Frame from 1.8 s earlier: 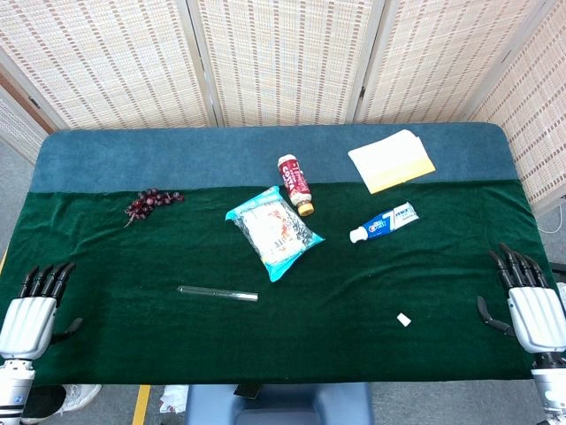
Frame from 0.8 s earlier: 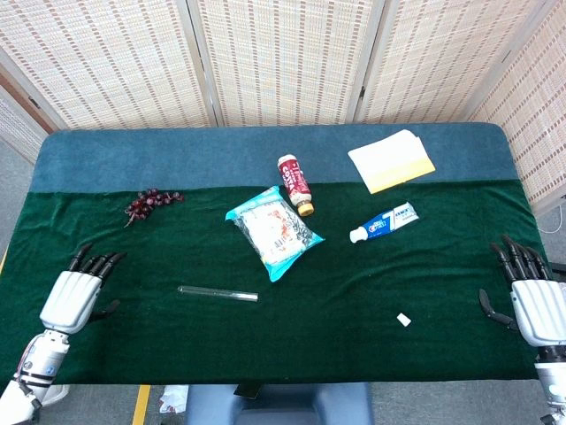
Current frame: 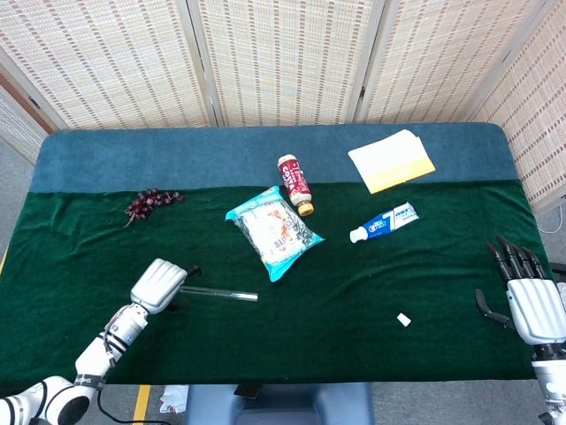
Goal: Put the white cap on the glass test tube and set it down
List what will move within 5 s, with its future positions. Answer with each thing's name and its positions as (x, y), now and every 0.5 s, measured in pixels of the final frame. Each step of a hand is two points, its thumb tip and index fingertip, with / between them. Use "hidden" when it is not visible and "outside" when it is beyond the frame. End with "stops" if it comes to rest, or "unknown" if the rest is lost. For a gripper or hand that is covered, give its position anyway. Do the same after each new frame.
glass test tube: (218, 293) (218, 293) (218, 293) (217, 293) (215, 293) (209, 286) (202, 282) (199, 285) stops
white cap: (404, 320) (404, 320) (404, 320) (404, 320) (404, 320) (404, 320) (404, 320) (404, 320) (403, 320) (399, 314) (396, 308)
left hand: (187, 303)/(200, 273) (201, 302)/(211, 275) (213, 301)/(221, 280) (216, 298)/(223, 284) (214, 297)/(220, 285) (209, 291)/(214, 279) (202, 287)/(206, 276) (199, 290)/(203, 278) stops
right hand: (478, 290)/(487, 243) (480, 290)/(489, 244) (482, 290)/(492, 244) (483, 290)/(493, 243) (482, 290)/(493, 244) (474, 290)/(483, 243) (449, 295)/(450, 252) (425, 314)/(423, 268) (411, 324)/(410, 274) (402, 317)/(400, 266) (398, 309)/(397, 258)

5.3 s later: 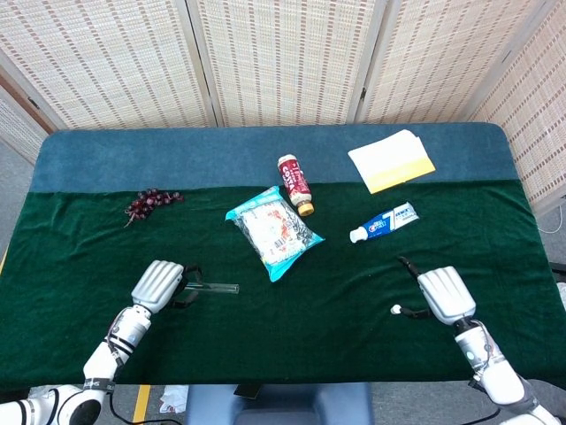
glass test tube: (196, 286) (197, 288) (195, 290) (194, 290) (193, 290) (192, 290) (192, 288) (206, 288) (225, 293) (236, 296) (236, 297)
white cap: (396, 309) (396, 309) (396, 309) (396, 309) (396, 309) (396, 309) (389, 305) (352, 293) (302, 281) (285, 286) (282, 287)
left hand: (196, 291)/(200, 280) (197, 294)/(200, 282) (195, 296)/(198, 283) (194, 296)/(198, 284) (193, 296)/(196, 284) (192, 296)/(195, 284) (193, 293)/(196, 282) (207, 293)/(210, 281) (228, 297)/(231, 285) (241, 301)/(242, 289) (241, 302)/(243, 290)
right hand: (400, 309)/(399, 258) (405, 324)/(406, 291) (406, 319)/(401, 290) (405, 316)/(394, 291) (399, 313)/(391, 294) (398, 313)/(390, 297) (392, 309)/(384, 294) (356, 298)/(349, 283) (307, 286)/(300, 270) (289, 291)/(281, 275) (287, 292)/(279, 276)

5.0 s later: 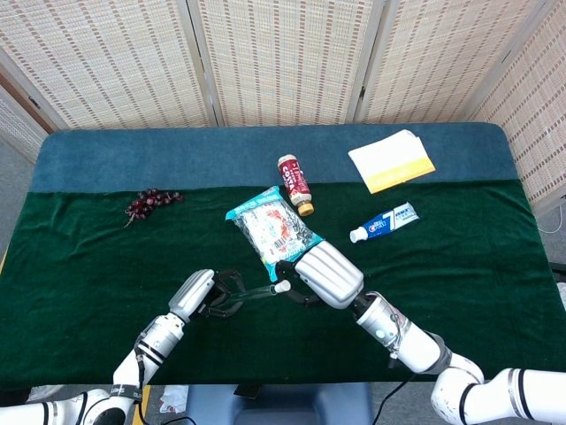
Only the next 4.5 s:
glass test tube: (236, 297) (237, 297) (235, 297) (233, 297) (233, 297) (226, 293) (216, 292) stops
white cap: (282, 287) (278, 289) (274, 289) (273, 291) (273, 292) (267, 294) (255, 296) stops
left hand: (241, 302)/(243, 290) (243, 302)/(245, 290) (244, 303)/(246, 290) (244, 303)/(245, 291) (241, 302)/(243, 291) (230, 299)/(232, 287) (217, 297)/(219, 285) (217, 299)/(220, 287) (209, 299)/(217, 270) (113, 275)/(117, 251)
right hand: (287, 292)/(279, 276) (282, 294)/(274, 279) (279, 294)/(271, 279) (277, 297)/(268, 282) (279, 295)/(267, 275) (299, 284)/(277, 247) (343, 269)/(320, 229) (380, 266)/(363, 225) (410, 265)/(398, 223) (464, 276)/(463, 234)

